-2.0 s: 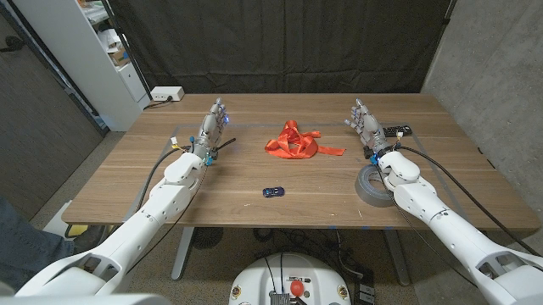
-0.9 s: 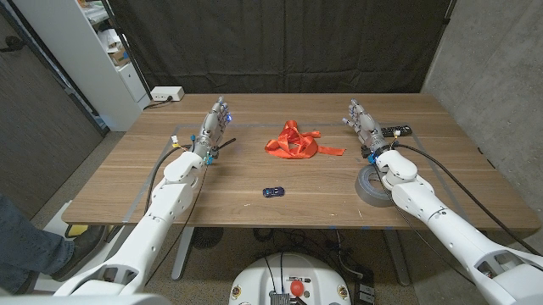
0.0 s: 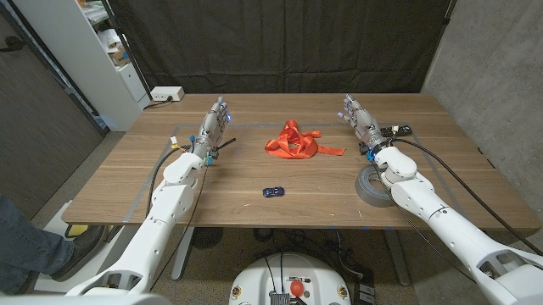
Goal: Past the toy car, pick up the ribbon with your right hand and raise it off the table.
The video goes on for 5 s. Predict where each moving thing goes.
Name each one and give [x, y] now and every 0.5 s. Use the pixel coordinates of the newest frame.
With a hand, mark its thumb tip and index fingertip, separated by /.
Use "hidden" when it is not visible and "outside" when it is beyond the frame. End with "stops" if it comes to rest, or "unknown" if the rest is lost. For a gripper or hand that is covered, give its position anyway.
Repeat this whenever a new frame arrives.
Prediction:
right robot hand: [348, 95]/[345, 101] [344, 94]/[344, 98] [341, 93]/[341, 96] [337, 91]/[338, 92] [331, 91]/[333, 90] [325, 90]/[328, 87] [321, 89]/[324, 86] [315, 88]/[319, 83] [310, 89]/[315, 82] [306, 90]/[311, 82] [301, 90]/[306, 81]

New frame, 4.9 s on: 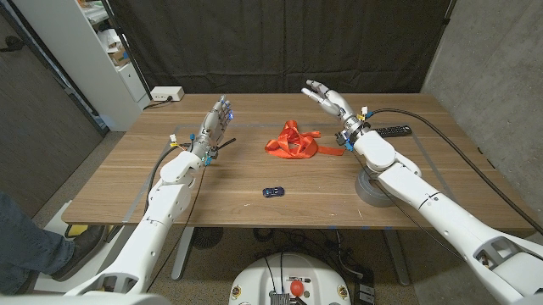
right robot hand: [302, 90]/[307, 81] [298, 90]/[302, 81] [292, 91]/[296, 82] [287, 93]/[292, 84] [284, 97]/[290, 85] [281, 101]/[288, 86] [279, 104]/[286, 87] [278, 107]/[285, 88] [276, 112]/[284, 90] [276, 115]/[283, 91] [277, 117]/[283, 94]

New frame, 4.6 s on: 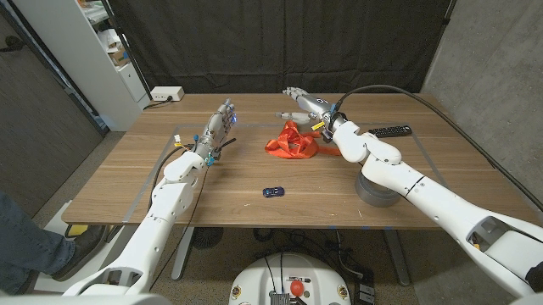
right robot hand: [277, 115]/[283, 91] [277, 118]/[283, 94] [278, 121]/[283, 97] [278, 124]/[283, 99] [278, 128]/[280, 105] [276, 133]/[279, 109] [275, 137]/[278, 112] [275, 140]/[277, 115] [276, 143]/[279, 117] [277, 145]/[280, 121] [279, 146]/[281, 124]

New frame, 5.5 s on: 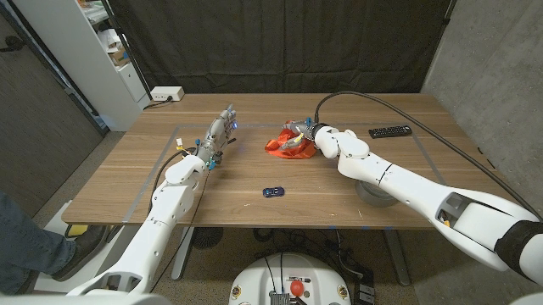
right robot hand: [282, 147]/[284, 126] [284, 150]/[287, 129] [286, 149]/[288, 130] [288, 148]/[290, 131] [292, 147]/[292, 133] [294, 145]/[293, 134] [295, 145]/[292, 135] [297, 142]/[292, 134] [298, 136]/[293, 130] [297, 128]/[291, 124] [296, 121]/[289, 118]

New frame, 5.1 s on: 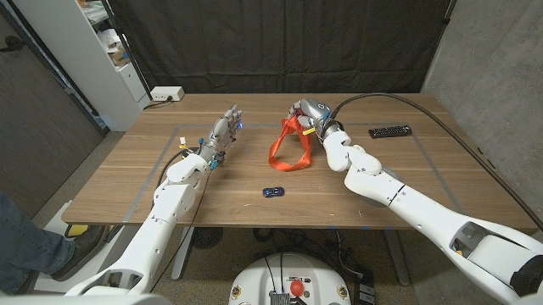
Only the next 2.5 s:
red satin ribbon: [292, 137] [296, 133] [297, 127] [296, 121] [295, 115] [296, 111]
right robot hand: [295, 119]/[288, 117] [296, 112]/[289, 110] [297, 105]/[290, 102] [298, 98]/[290, 96] [298, 92]/[290, 90] [298, 88]/[290, 86]

